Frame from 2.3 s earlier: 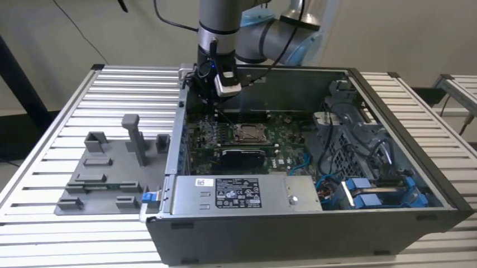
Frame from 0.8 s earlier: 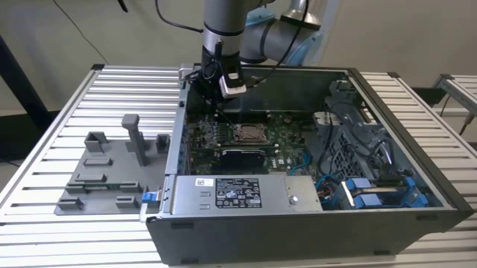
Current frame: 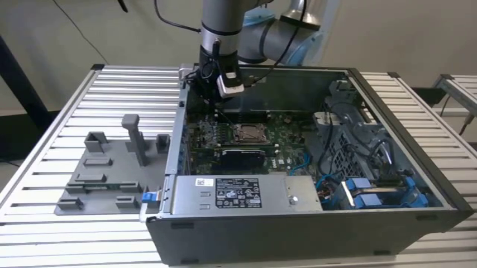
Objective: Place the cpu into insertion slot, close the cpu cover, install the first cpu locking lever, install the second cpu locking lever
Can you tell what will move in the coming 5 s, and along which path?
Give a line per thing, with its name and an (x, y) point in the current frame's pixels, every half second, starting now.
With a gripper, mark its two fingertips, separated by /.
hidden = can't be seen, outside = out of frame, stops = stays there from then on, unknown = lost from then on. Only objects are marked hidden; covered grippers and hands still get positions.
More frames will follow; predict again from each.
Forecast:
metal cpu locking lever: (227, 119) (231, 119) (234, 118) (237, 117) (240, 117) stops
gripper: (210, 112)/(210, 112) (211, 112)/(211, 112) (212, 112)/(212, 112) (216, 112)/(216, 112) (219, 111)/(219, 111) (220, 108)/(220, 107) (221, 105)/(221, 105) (222, 103)/(222, 103) (222, 104)/(222, 103) (224, 105)/(224, 105) (226, 107)/(226, 107)

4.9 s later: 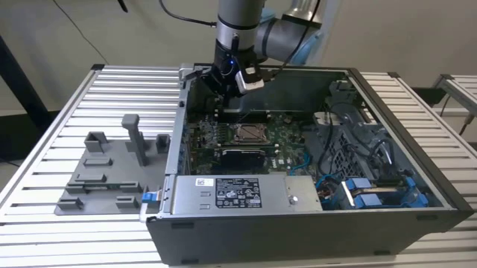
gripper: (226, 106)/(225, 106) (228, 108)/(228, 107) (230, 109)/(230, 109) (231, 111)/(231, 111) (232, 111)/(231, 111) (235, 110)/(235, 110) (236, 110)/(236, 110) (236, 112)/(236, 112) stops

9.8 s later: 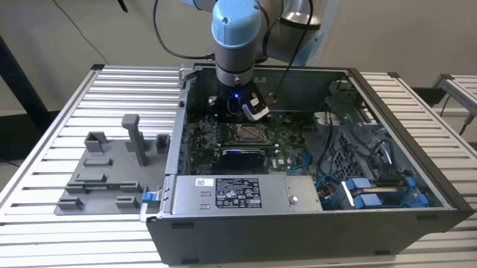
gripper: (233, 121)/(233, 121) (234, 121)/(234, 121) (236, 121)/(236, 121) (237, 121)/(237, 121) (239, 122)/(238, 122) (240, 122)/(240, 122) (242, 122)/(241, 122) (243, 122)/(243, 122) (244, 122)/(244, 123) stops

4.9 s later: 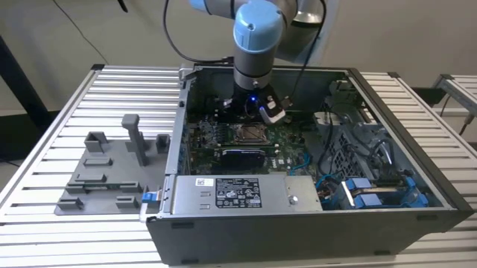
gripper: (247, 123)/(246, 123) (248, 123)/(247, 123) (249, 123)/(249, 123) (251, 123)/(251, 123) (253, 123)/(253, 123) (255, 123)/(255, 123) (256, 123)/(255, 123) (255, 121)/(255, 121) (249, 119)/(249, 119) (244, 117)/(244, 117) (238, 116)/(238, 116)

